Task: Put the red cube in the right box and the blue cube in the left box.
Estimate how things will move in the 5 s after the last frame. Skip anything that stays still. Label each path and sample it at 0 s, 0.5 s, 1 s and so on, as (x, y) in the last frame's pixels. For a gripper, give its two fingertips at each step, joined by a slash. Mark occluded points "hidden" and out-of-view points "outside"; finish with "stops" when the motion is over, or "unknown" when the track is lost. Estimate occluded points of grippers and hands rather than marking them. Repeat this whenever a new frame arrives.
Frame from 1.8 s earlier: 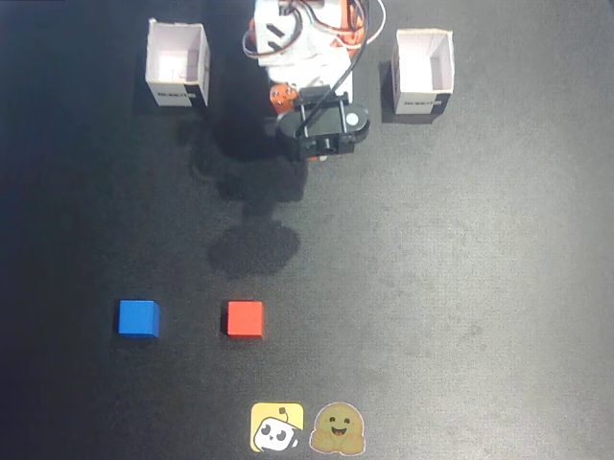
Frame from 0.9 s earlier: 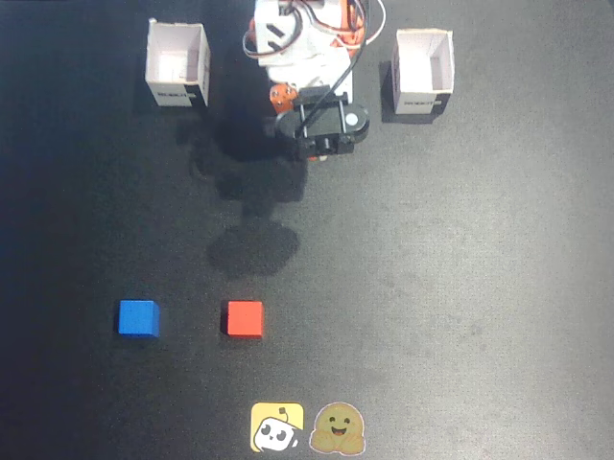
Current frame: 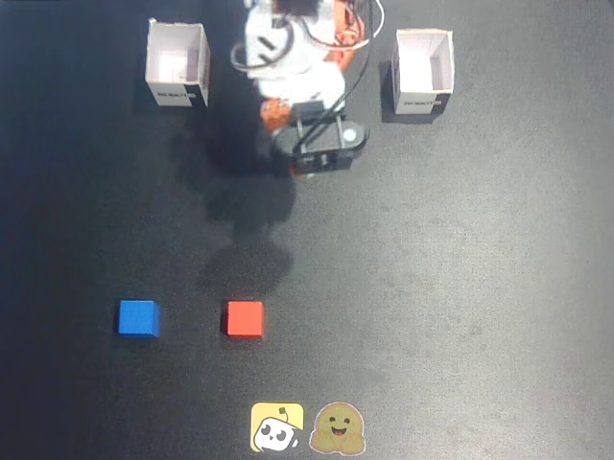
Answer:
red cube: (245, 319) (245, 319) (245, 319) (245, 319) (245, 319) (245, 319) (248, 314) (227, 285) (185, 228) (160, 167) (143, 104)
gripper: (305, 175)/(305, 175) (282, 227)/(282, 227) (268, 288)/(244, 291) (265, 314)/(219, 321) (269, 324)/(220, 332) (271, 331)/(222, 340) (270, 333)/(242, 339) (254, 305)/(225, 310) (201, 251)/(169, 250) (177, 195)/(145, 188) (147, 129)/(120, 113)

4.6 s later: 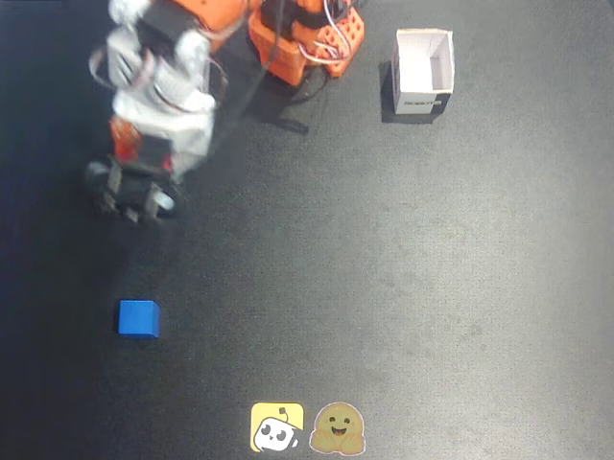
red cube: (154, 155) (140, 91) (149, 70) (158, 48) (166, 57) (172, 67) hidden hidden (172, 67) hidden hidden
gripper: (170, 183)/(139, 174) (147, 116)/(121, 98) (144, 67)/(125, 43) (161, 65)/(149, 40) (162, 65)/(150, 38) (160, 66)/(153, 52) (186, 129)/(186, 129) (245, 176)/(245, 176) (260, 191)/(260, 191) (201, 219)/(200, 219) (161, 259)/(152, 256)

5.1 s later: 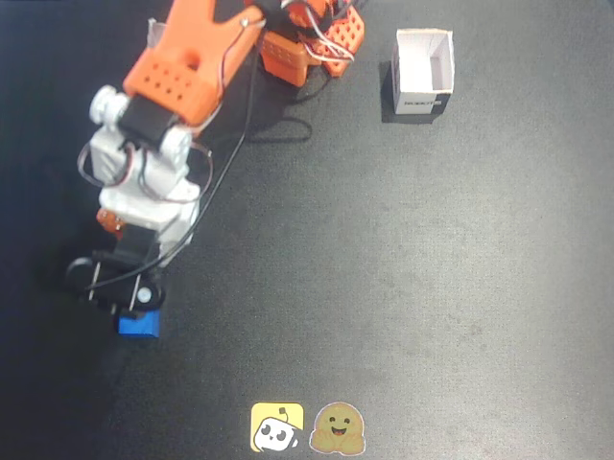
blue cube: (139, 318) (139, 318) (139, 318) (139, 318) (139, 318) (143, 318) (142, 296) (140, 243) hidden (325, 156) (375, 129)
gripper: (158, 266)/(146, 262) (149, 292)/(112, 282) (152, 314)/(111, 308) (156, 322)/(114, 318) (158, 328)/(113, 324) (162, 330)/(129, 327) (162, 313)/(133, 309) (160, 241)/(130, 234) (237, 208)/(206, 205) (326, 177)/(295, 181) (395, 139)/(368, 150)

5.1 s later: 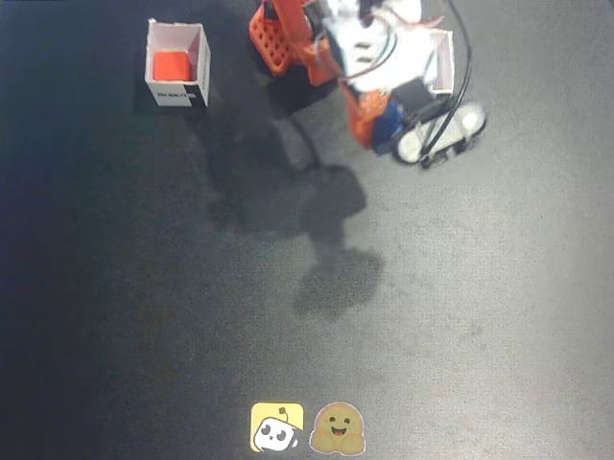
blue cube: (388, 123) (425, 79) (431, 47) (432, 44) (440, 53) (434, 62) (419, 73) stops
gripper: (402, 129)/(375, 141) (438, 78)/(414, 94) (438, 41)/(417, 60) (432, 40)/(412, 59) (446, 53)/(426, 72) (445, 55)/(419, 81) (433, 69)/(430, 72) (419, 110)/(419, 110) (325, 151)/(325, 151) (302, 160)/(302, 160) (293, 160)/(293, 160)

